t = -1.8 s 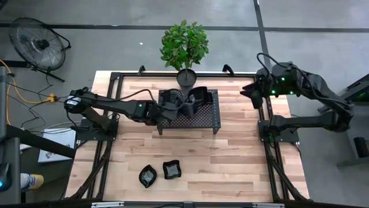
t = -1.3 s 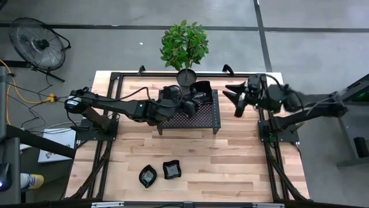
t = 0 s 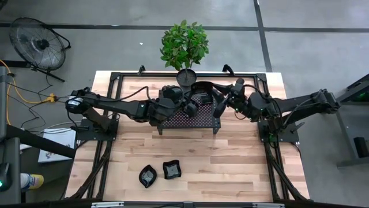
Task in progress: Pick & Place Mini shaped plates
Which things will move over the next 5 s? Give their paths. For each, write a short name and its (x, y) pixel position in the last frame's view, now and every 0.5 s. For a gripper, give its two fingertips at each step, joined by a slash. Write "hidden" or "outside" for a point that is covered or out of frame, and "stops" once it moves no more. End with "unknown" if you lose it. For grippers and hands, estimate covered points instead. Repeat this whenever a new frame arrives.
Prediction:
black leaf-shaped mini plate: (202, 88) (202, 88) (201, 92) (203, 91) (202, 92) (197, 98) (191, 104) (190, 105) (190, 106) stops
robot's left gripper: (193, 89)/(193, 89) (193, 90)/(193, 90) (195, 91)/(196, 93) (191, 86)/(198, 93) (169, 71)/(175, 80) (153, 70)/(159, 80) (146, 73)/(151, 83) (141, 73)/(145, 83) stops
robot's right gripper: (209, 88)/(212, 85) (210, 87)/(210, 87) (209, 89)/(209, 89) (209, 89)/(209, 89) (210, 87)/(210, 87) (203, 94)/(203, 94) (196, 99)/(196, 99) stops

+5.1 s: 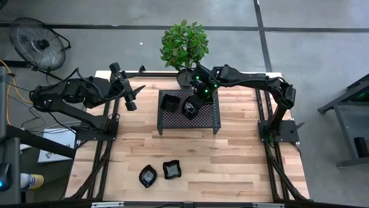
robot's left gripper: (141, 75)/(145, 84) (141, 75)/(145, 85) (140, 76)/(144, 86) (139, 78)/(143, 88) (138, 79)/(142, 88) (138, 79)/(142, 88) (137, 80)/(140, 89) (137, 80)/(141, 89) (143, 86)/(147, 94) stops
robot's right gripper: (194, 101)/(194, 101) (193, 102)/(195, 99) (196, 96)/(199, 93) (200, 117)/(203, 113) (201, 132)/(205, 128) (190, 147)/(195, 143) (185, 152)/(189, 149) (184, 158)/(188, 156) (183, 161)/(187, 159) (181, 166)/(185, 163) (178, 167)/(182, 165)

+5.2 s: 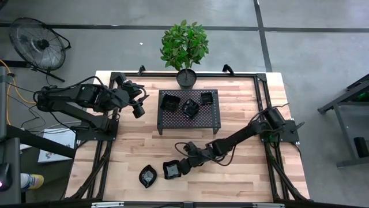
black square mini plate: (172, 169) (172, 170) (173, 171) (175, 173) (179, 161) (182, 135) (179, 110) (179, 95) (179, 86) stops
robot's left gripper: (144, 86)/(149, 95) (144, 86)/(148, 95) (144, 87)/(148, 95) (144, 87)/(149, 95) (144, 87)/(149, 95) (144, 87)/(148, 95) (141, 85)/(144, 94) (144, 88)/(147, 97) (161, 86)/(165, 95) (171, 83)/(176, 92) (170, 82)/(176, 90)
robot's right gripper: (178, 167)/(181, 164) (177, 168)/(180, 166) (178, 167)/(179, 166) (179, 168)/(180, 168) (185, 157)/(185, 157) (190, 131)/(190, 131) (187, 109)/(187, 109) (185, 96)/(185, 96) (190, 83)/(190, 83) (193, 86)/(193, 86) (194, 84)/(194, 84)

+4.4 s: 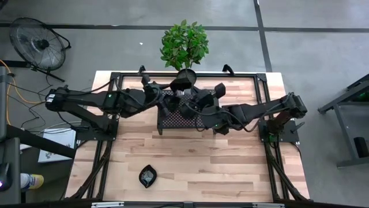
black square mini plate: (180, 85) (180, 85) (180, 85) (180, 85) (179, 85) (176, 85) (163, 82) (163, 97) (167, 102) stops
robot's left gripper: (171, 85)/(176, 93) (170, 82)/(176, 90) (170, 81)/(175, 88) (173, 85)/(173, 85) (173, 85)/(173, 85) (167, 82)/(167, 82) (155, 78)/(155, 78) (157, 94)/(157, 94) (160, 98)/(160, 98) stops
robot's right gripper: (192, 85)/(192, 85) (194, 84)/(194, 84) (192, 84)/(192, 84) (192, 83)/(192, 83) (187, 87)/(190, 85) (190, 84)/(200, 77) (212, 79)/(222, 72) (221, 83)/(232, 76) (228, 84)/(238, 77) (226, 97)/(233, 88) (226, 100)/(233, 91)

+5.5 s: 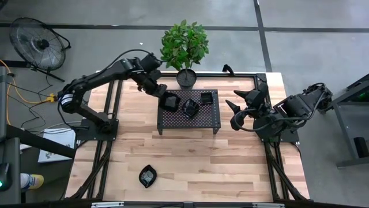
robot's left gripper: (162, 98)/(162, 98) (162, 98)/(163, 98) (162, 97)/(164, 98) (148, 105)/(150, 107) (140, 132)/(142, 135) (141, 161)/(143, 163) (141, 169)/(144, 171) (143, 170)/(145, 173) (142, 170)/(145, 173) (143, 172)/(144, 172) (145, 173)/(145, 173)
robot's right gripper: (227, 100)/(234, 91) (227, 100)/(234, 92) (226, 102)/(233, 93) (227, 103)/(234, 95) (227, 104)/(234, 96) (227, 105)/(234, 97) (227, 106)/(234, 98) (227, 108)/(233, 100) stops

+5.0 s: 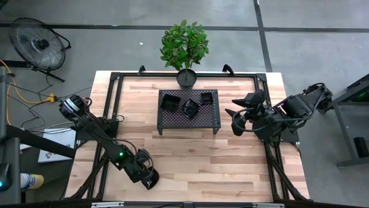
black leaf-shaped mini plate: (150, 178) (160, 176) (180, 154) (189, 124) (189, 114) (188, 114) (187, 115) (186, 117) (183, 120) (191, 110) (193, 101)
robot's left gripper: (145, 173)/(145, 173) (153, 171)/(153, 171) (173, 149)/(173, 149) (181, 119)/(181, 119) (180, 109)/(180, 109) (180, 109)/(180, 109) (180, 109)/(180, 109) (180, 109)/(180, 109) (180, 107)/(182, 112) (168, 98)/(172, 105) (140, 89)/(144, 96)
robot's right gripper: (226, 109)/(232, 101) (226, 109)/(232, 101) (220, 114)/(226, 106) (205, 124)/(212, 115) (195, 119)/(203, 110) (192, 116)/(198, 109) (193, 115)/(194, 113) (193, 114)/(193, 114) (192, 114)/(192, 114) (197, 106)/(197, 106) (201, 96)/(201, 96)

